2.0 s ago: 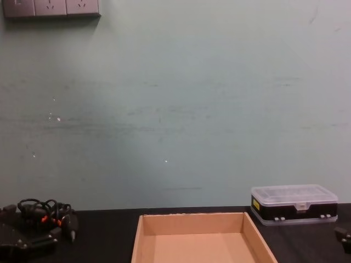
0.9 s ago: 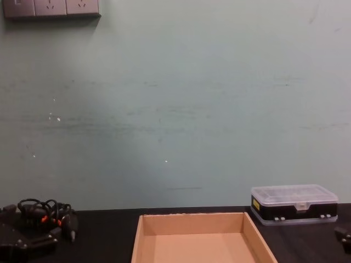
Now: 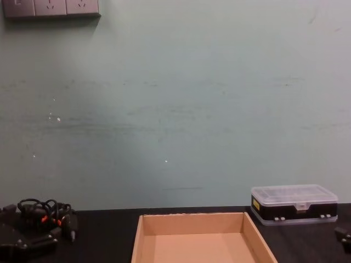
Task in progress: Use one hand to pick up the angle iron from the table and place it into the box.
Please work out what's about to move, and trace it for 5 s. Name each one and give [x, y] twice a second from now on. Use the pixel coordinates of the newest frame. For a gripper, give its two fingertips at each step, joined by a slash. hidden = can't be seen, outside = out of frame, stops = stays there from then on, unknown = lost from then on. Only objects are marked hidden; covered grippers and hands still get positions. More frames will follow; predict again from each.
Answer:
robot's right gripper: [340, 234]/outside [338, 223]/outside [336, 187]/outside [325, 193]/outside outside/[328, 241] outside outside outside outside outside outside

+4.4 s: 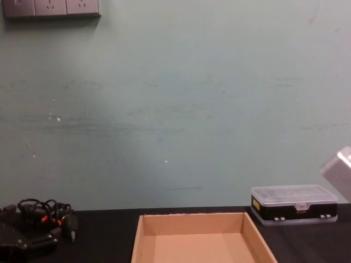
silver angle iron bracket: hidden hidden hidden hidden hidden hidden [279, 176] [257, 205] [239, 230] [234, 247] [236, 253]
robot's right gripper: outside outside outside outside outside [285, 189]/[288, 187] [289, 155]/[293, 153] [260, 189]/[263, 188] [241, 214]/[244, 213] [234, 234]/[238, 232] [238, 240]/[241, 238]

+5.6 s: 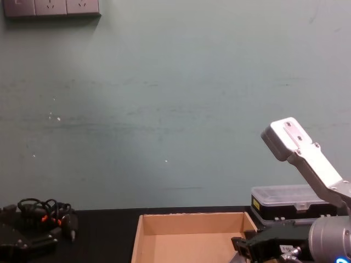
robot's right gripper: [236, 243]/[245, 238] [227, 239]/[252, 226] [227, 217]/[264, 199] [256, 198]/[293, 176] [269, 226]/[300, 196] outside outside outside outside outside outside

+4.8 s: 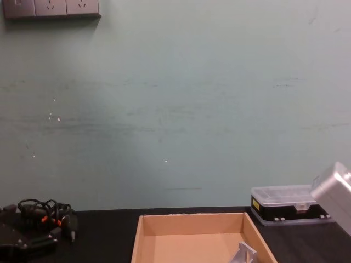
silver angle iron bracket: hidden hidden hidden [275, 262] [298, 252] [278, 231] [231, 227] [206, 235] [209, 247] [214, 259] hidden
robot's right gripper: outside outside outside outside [312, 239]/[316, 236] [293, 215]/[296, 213] [236, 212]/[239, 209] [211, 222]/[215, 220] [212, 234]/[216, 232] [217, 248]/[220, 246] [215, 249]/[220, 245]

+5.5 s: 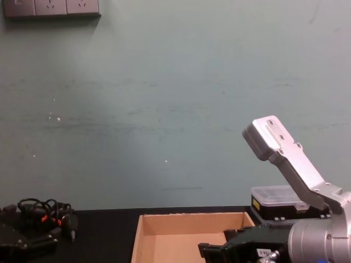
robot's right gripper: [203, 250]/[224, 237] [197, 251]/[234, 230] [198, 240]/[235, 220] [205, 218]/[244, 196] [194, 258]/[236, 228] outside outside outside outside outside outside

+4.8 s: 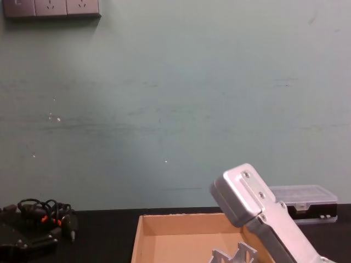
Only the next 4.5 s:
silver angle iron bracket: hidden hidden hidden hidden hidden [283, 229] [266, 223] [194, 231] [165, 239] [171, 244]
robot's right gripper: outside outside outside outside [212, 249]/[218, 245] [282, 212]/[287, 210] [268, 208]/[273, 205] [191, 216]/[196, 214] [165, 225]/[170, 222] [169, 232]/[175, 229]

